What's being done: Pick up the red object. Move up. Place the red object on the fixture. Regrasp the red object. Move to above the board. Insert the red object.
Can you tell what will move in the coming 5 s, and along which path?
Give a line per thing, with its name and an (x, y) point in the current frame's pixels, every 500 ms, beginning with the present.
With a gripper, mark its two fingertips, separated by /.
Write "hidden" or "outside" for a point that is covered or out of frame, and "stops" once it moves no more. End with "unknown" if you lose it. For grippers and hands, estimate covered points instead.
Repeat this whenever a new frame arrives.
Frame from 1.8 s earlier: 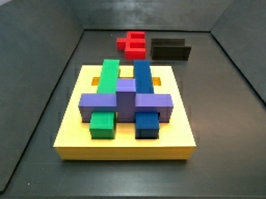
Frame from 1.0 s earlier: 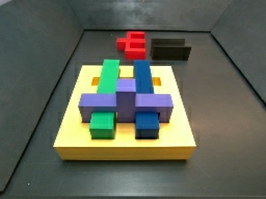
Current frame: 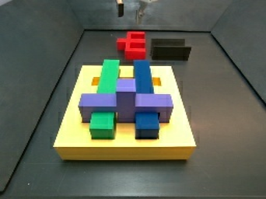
red three-pronged block: (133, 45) (133, 45) (133, 45) (133, 45) (133, 45) (133, 45) (133, 44) (135, 43) (134, 43) (134, 40) (135, 35)
robot gripper: (121, 17)/(138, 24) (123, 22)/(134, 32) (124, 28)/(130, 38) (123, 33)/(126, 44) (122, 38)/(122, 50) (122, 40)/(121, 49) (122, 40)/(122, 48) (123, 40)/(123, 46) (123, 39)/(123, 46) (123, 37)/(123, 43) (123, 32)/(123, 38)

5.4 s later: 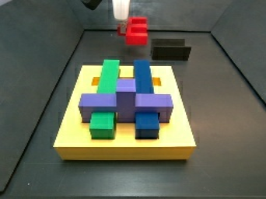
red three-pronged block: (135, 31) (141, 29) (148, 28) (152, 29) (156, 30) (159, 29) (161, 26) (164, 25) (168, 25) (170, 29) (171, 39)
robot gripper: (123, 27)/(123, 33) (129, 24)/(129, 30) (135, 22)/(137, 28) (139, 23)/(143, 29) (143, 24)/(149, 30) (147, 24)/(155, 29) (149, 22)/(160, 26) (155, 22)/(167, 24) (161, 22)/(174, 23) (166, 26)/(179, 26) (168, 36)/(181, 35)

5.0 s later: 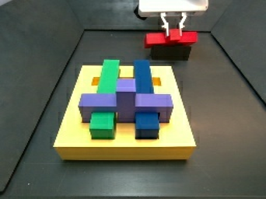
robot gripper: (168, 36)/(181, 35) (169, 37)/(182, 36) (166, 38)/(185, 37) (163, 37)/(190, 37) (164, 32)/(192, 33) (165, 27)/(193, 28) (165, 24)/(192, 25) (164, 22)/(192, 24) (163, 23)/(191, 24) (161, 25)/(189, 26) (159, 30)/(188, 30)

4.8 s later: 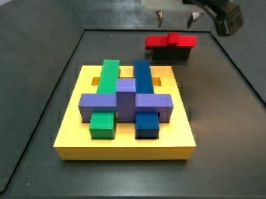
red three-pronged block: (171, 41) (171, 41) (171, 41) (171, 41) (171, 41) (171, 41) (170, 40) (168, 39) (170, 37) (172, 22) (176, 0)
robot gripper: (159, 27)/(188, 28) (158, 33)/(187, 34) (159, 37)/(187, 38) (158, 39)/(186, 40) (158, 40)/(185, 41) (164, 40)/(180, 40) (165, 39)/(177, 40) (163, 38)/(176, 39) (165, 35)/(178, 35) (165, 35)/(178, 35) outside

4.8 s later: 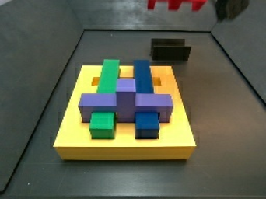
red three-pronged block: (176, 0) hidden hidden hidden hidden hidden (125, 22) (125, 37) (125, 51) (125, 61) (126, 63)
robot gripper: outside outside outside outside outside outside (115, 7)/(137, 7) (115, 23)/(136, 24) (115, 40)/(135, 40) (115, 51)/(135, 51) (117, 53)/(136, 53)

